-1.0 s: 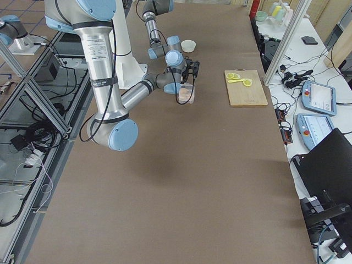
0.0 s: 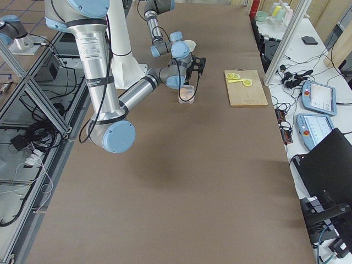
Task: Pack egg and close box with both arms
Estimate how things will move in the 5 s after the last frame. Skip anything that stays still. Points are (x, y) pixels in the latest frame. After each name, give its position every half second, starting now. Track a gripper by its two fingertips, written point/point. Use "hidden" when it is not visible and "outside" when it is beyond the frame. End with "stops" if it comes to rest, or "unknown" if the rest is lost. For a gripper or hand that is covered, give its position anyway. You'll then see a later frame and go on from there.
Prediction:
robot's left gripper: (187, 86)/(186, 86) (195, 78)/(188, 80) (198, 68)/(190, 71) (200, 50)/(194, 55) (213, 29)/(207, 35) (217, 11)/(211, 16) (212, 0)/(207, 5) outside outside outside outside
robot's right gripper: (192, 68)/(189, 79) (194, 64)/(190, 78) (197, 66)/(192, 80) (201, 79)/(197, 92) (208, 107)/(208, 120) (202, 150)/(206, 168) (178, 179)/(179, 200) (173, 191)/(175, 212) (184, 184)/(187, 205) (185, 181)/(188, 202) (187, 175)/(191, 195)

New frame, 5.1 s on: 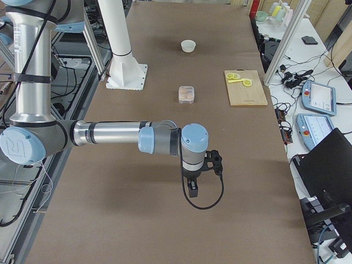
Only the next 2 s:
robot's right gripper: (188, 173)/(191, 194) (188, 166)/(191, 185) (185, 167)/(188, 186) stops

